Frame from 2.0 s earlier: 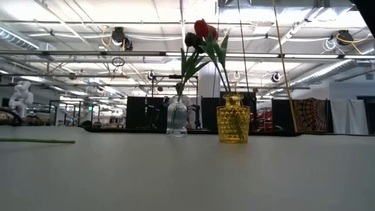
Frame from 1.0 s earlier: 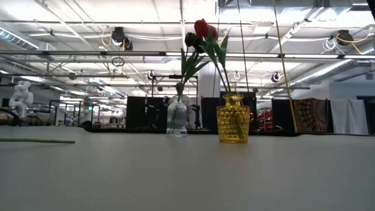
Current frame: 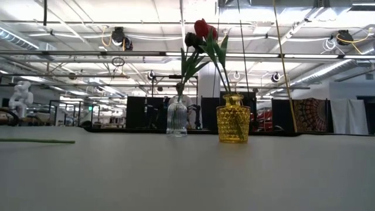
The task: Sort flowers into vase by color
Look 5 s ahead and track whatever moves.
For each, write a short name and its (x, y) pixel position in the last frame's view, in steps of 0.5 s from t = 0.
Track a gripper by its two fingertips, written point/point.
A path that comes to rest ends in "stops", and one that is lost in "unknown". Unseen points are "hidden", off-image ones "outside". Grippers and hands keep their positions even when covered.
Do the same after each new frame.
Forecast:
flower with green stem: (45, 12) (19, 15) hidden hidden hidden hidden hidden hidden hidden hidden hidden

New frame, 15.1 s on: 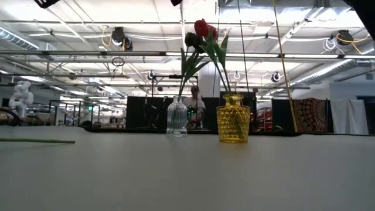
robot's right gripper: outside outside outside outside/(129, 2) outside outside outside outside outside outside outside

